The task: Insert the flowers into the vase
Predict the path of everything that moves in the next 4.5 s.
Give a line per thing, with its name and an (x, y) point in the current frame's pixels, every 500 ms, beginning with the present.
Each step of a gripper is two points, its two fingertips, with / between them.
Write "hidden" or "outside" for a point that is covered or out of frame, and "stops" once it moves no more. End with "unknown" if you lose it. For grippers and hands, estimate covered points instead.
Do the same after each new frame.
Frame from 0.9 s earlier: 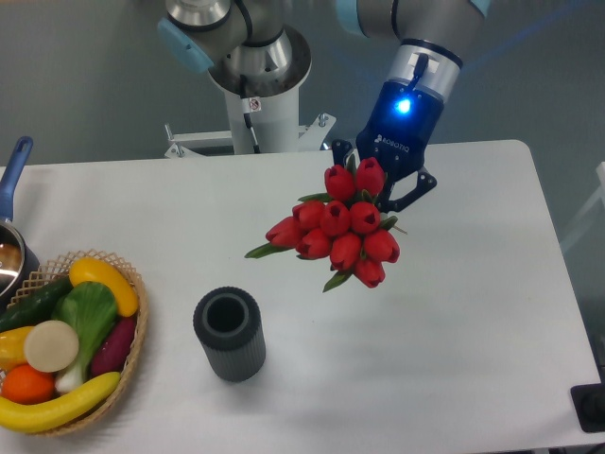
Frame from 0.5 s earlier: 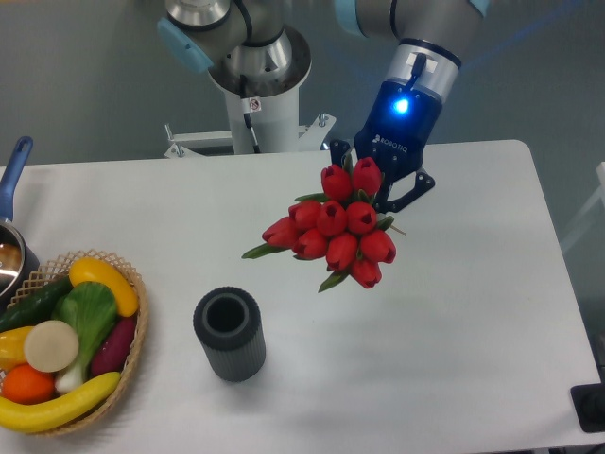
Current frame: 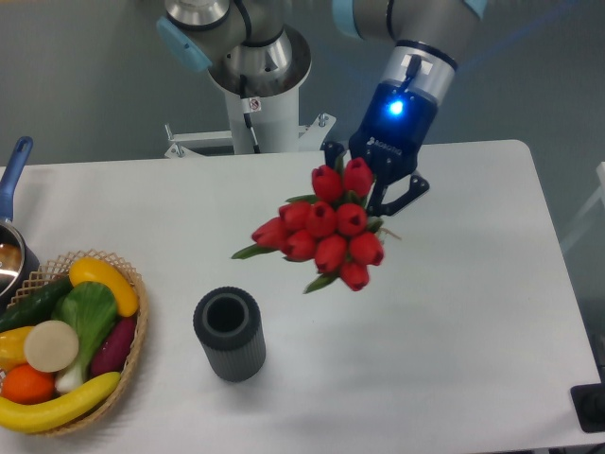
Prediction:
red tulip bouquet: (324, 228) (248, 208) (197, 218) (147, 227) (153, 242) (176, 276) (191, 298) (196, 307) (200, 311) (202, 312)
gripper: (360, 240)/(340, 231) (272, 245)/(255, 230) (201, 257)/(187, 239) (175, 271)/(163, 252) (179, 278)/(167, 259) (196, 303)/(183, 284) (212, 317)/(199, 299) (213, 324)/(201, 307) (217, 330)/(199, 303) (235, 337)/(201, 285)

